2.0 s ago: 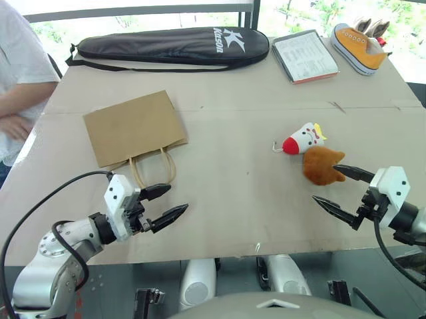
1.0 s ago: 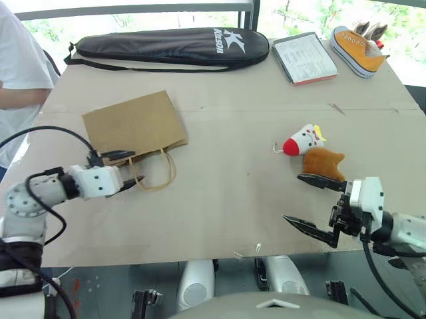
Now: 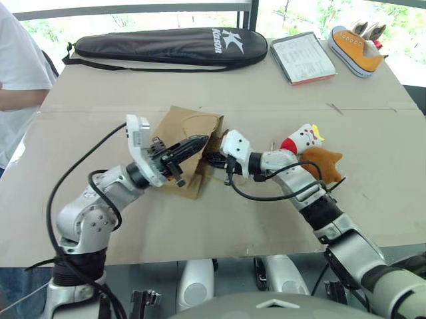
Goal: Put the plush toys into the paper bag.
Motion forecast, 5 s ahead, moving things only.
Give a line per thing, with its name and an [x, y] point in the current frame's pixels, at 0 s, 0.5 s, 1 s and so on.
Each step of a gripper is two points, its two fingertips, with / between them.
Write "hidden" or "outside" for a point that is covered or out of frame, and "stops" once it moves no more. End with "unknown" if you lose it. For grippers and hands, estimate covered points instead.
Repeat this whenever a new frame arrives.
brown paper bag: [184, 152] [182, 150] [179, 150] [173, 146] [177, 146] [186, 157] [184, 178] [197, 185] [212, 147] [200, 148] [201, 148]
brown bear plush toy: [320, 165] [320, 165] [320, 165] [321, 167] [326, 172] [272, 136] hidden hidden [222, 136] hidden [208, 142]
white and red plush toy with yellow crown: [301, 140] [301, 140] [301, 140] [301, 140] [304, 142] [298, 139] [300, 140] [300, 140] [300, 142] [295, 141] [297, 92]
left gripper: [207, 136]/[209, 138] [196, 110]/[198, 113] [190, 107]/[192, 109] [196, 118]/[198, 121] [204, 118]/[205, 120] [215, 119]/[216, 121] [219, 118]/[221, 120] [216, 118]/[217, 121] [218, 98]/[220, 102] [214, 119]/[216, 122] [207, 114]/[208, 117]
right gripper: [202, 156]/[201, 159] [192, 160]/[191, 163] [199, 153]/[195, 162] [262, 123]/[247, 149] [310, 157]/[310, 174] [260, 122]/[254, 128] [210, 142]/[209, 149] [220, 132]/[216, 149] [286, 88]/[266, 104] [296, 134]/[288, 145] [302, 83]/[294, 91]

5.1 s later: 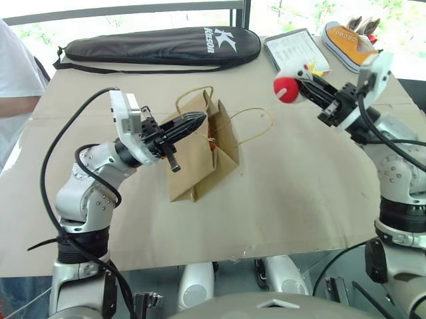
brown paper bag: [201, 148] [202, 147] [192, 156] [177, 165] [167, 167] [167, 168] [232, 153] [229, 159] [218, 158] stops
brown bear plush toy: [208, 142] hidden hidden hidden [176, 162] hidden hidden hidden [223, 163] stops
white and red plush toy with yellow crown: [298, 82] [222, 117] [210, 143] [224, 161] [224, 167] [220, 167] [254, 133] [236, 144] [212, 153] stops
left gripper: [205, 113]/[206, 116] [206, 104]/[207, 107] [202, 111]/[203, 113] [188, 126]/[190, 129] [180, 131]/[182, 134] [197, 126]/[198, 130] [241, 104]/[242, 107] [235, 117]/[237, 121] [224, 120]/[226, 123] [222, 117]/[224, 120] [220, 115]/[222, 119]
right gripper: [303, 73]/[295, 80] [227, 108]/[222, 118] [210, 137]/[213, 153] [231, 136]/[228, 160] [245, 149]/[237, 164] [226, 159]/[222, 166] [265, 128]/[260, 136] [244, 139]/[246, 150] [220, 149]/[230, 163] [249, 141]/[250, 164] [273, 143]/[270, 161]

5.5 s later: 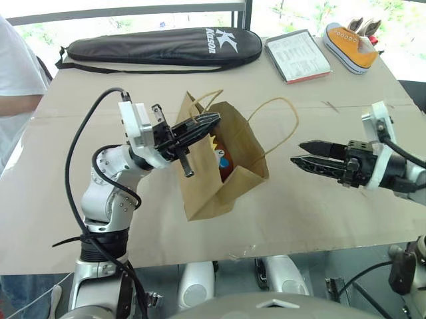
brown paper bag: [220, 157] [222, 157] [244, 115] [247, 125] [253, 131] [254, 131] [253, 128] [252, 127] [251, 125] [249, 123] [248, 119]
brown bear plush toy: [220, 161] [223, 160] [262, 121] [262, 129] [266, 136] [266, 136] [264, 134] [264, 134] hidden hidden hidden
white and red plush toy with yellow crown: [207, 152] [210, 152] [239, 114] [240, 123] [246, 130] [247, 129] [247, 126] [246, 125] [242, 123] [238, 120] [236, 116]
left gripper: [219, 114]/[220, 118] [224, 110]/[226, 114] [215, 59]/[217, 63] [218, 88]/[222, 97] [212, 115]/[219, 132] [208, 122]/[219, 139] [200, 112]/[211, 128] [202, 112]/[213, 130] [207, 121]/[220, 139] [211, 129]/[226, 147] [213, 130]/[231, 147]
right gripper: [298, 145]/[290, 159] [279, 124]/[276, 129] [291, 56]/[288, 62] [302, 98]/[299, 103] [317, 143]/[315, 147] [299, 159]/[296, 164] [285, 154]/[283, 158] [275, 152]/[273, 156] [265, 152]/[263, 156] [256, 152]/[254, 155] [251, 150]/[249, 154]

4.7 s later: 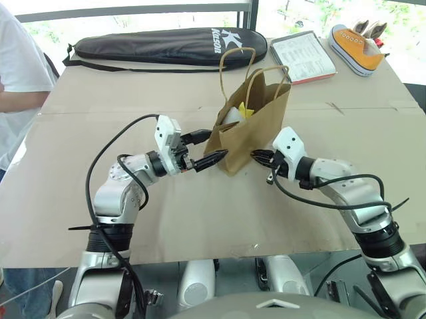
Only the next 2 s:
brown paper bag: [248, 122] [248, 117] [249, 109] [257, 113] [260, 132]
white and red plush toy with yellow crown: [236, 120] [235, 115] hidden hidden [254, 134]
left gripper: [213, 132]/[228, 151] [214, 129]/[233, 144] [217, 126]/[228, 131] [220, 122]/[224, 124] [218, 125]/[221, 138]
right gripper: [252, 152]/[250, 155] [250, 150]/[249, 154] [251, 152]/[249, 156] [289, 155]/[278, 171] [323, 152]/[302, 182]

